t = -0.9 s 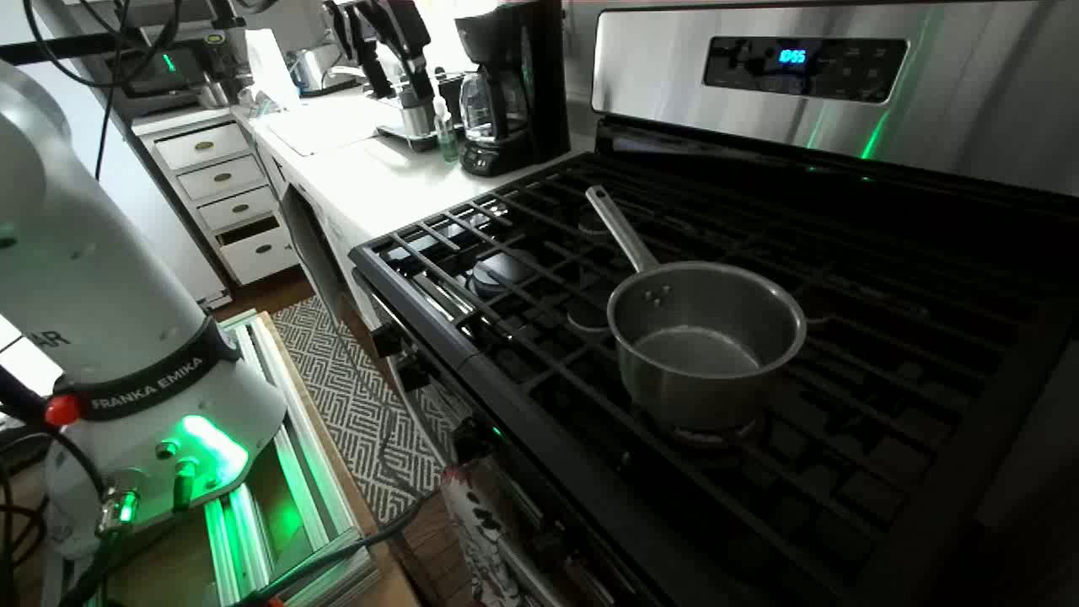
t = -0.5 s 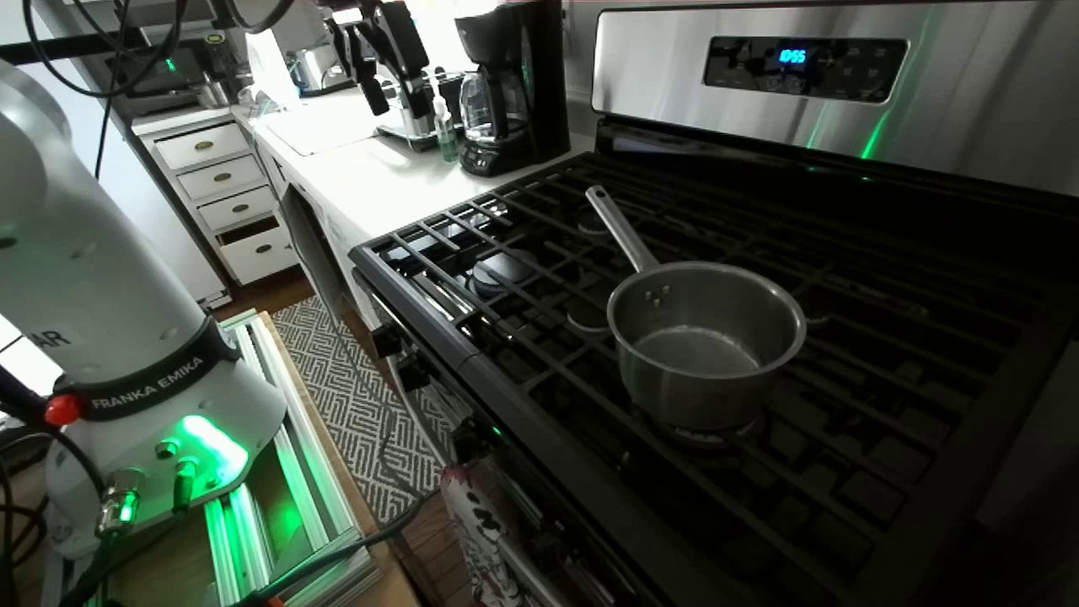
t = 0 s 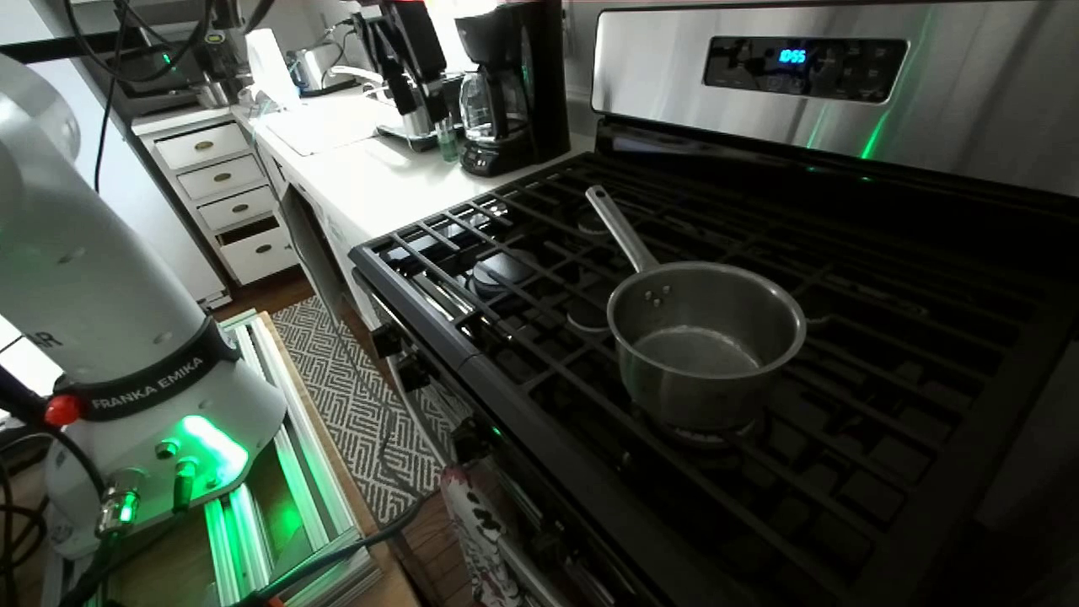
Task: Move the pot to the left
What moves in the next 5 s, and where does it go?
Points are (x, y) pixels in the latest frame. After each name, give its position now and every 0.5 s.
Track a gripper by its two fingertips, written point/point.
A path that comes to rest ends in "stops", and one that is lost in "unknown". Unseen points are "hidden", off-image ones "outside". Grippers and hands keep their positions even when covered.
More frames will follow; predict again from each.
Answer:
steel saucepan: (700, 336) (700, 336) (700, 336) (700, 336) (700, 336) (700, 336) (700, 336) (703, 333) (699, 325) (686, 314) (668, 292)
gripper: (442, 120)/(413, 113) (482, 173)/(474, 150) (502, 214)/(498, 180) (526, 242)/(538, 196) (566, 325)/(600, 259) (595, 388)/(636, 318) (612, 398)/(660, 328) (629, 385)/(657, 346) (647, 377)/(653, 370) (652, 375)/(656, 371) (648, 349)/(650, 344)

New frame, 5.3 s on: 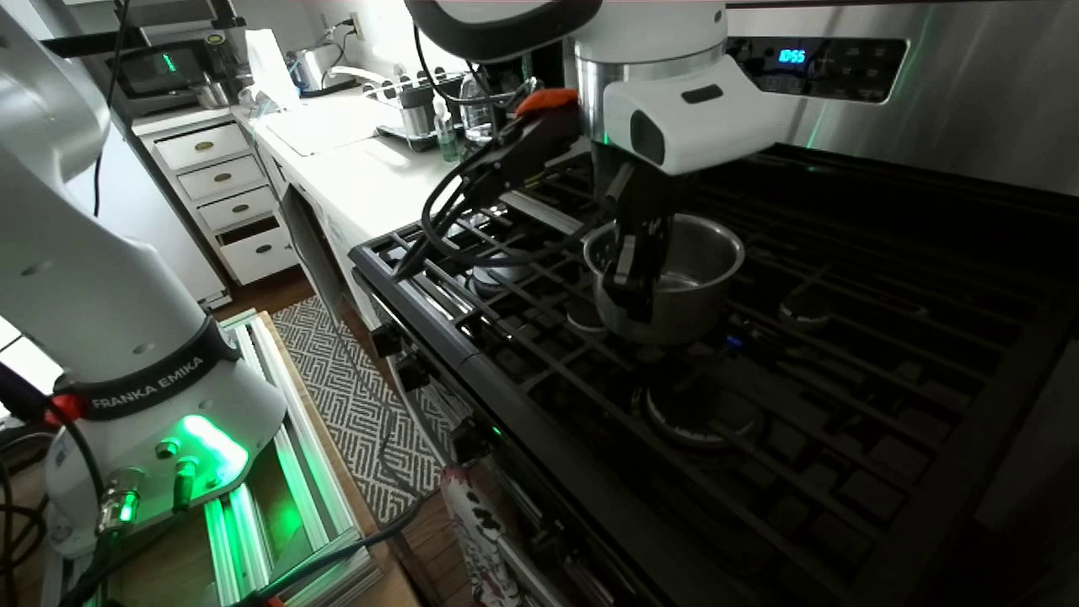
steel saucepan: (654, 273) (620, 251) (620, 241) (620, 243) (620, 244) stops
gripper: (640, 323)/(642, 318) (611, 292)/(613, 288) (600, 278)/(602, 275) (583, 279)/(586, 276) (579, 275)/(583, 272) (573, 276)/(578, 274) (572, 278)/(577, 275) (561, 273)/(595, 251) (559, 257)/(608, 216) (570, 243)/(599, 198) (579, 205)/(593, 162)

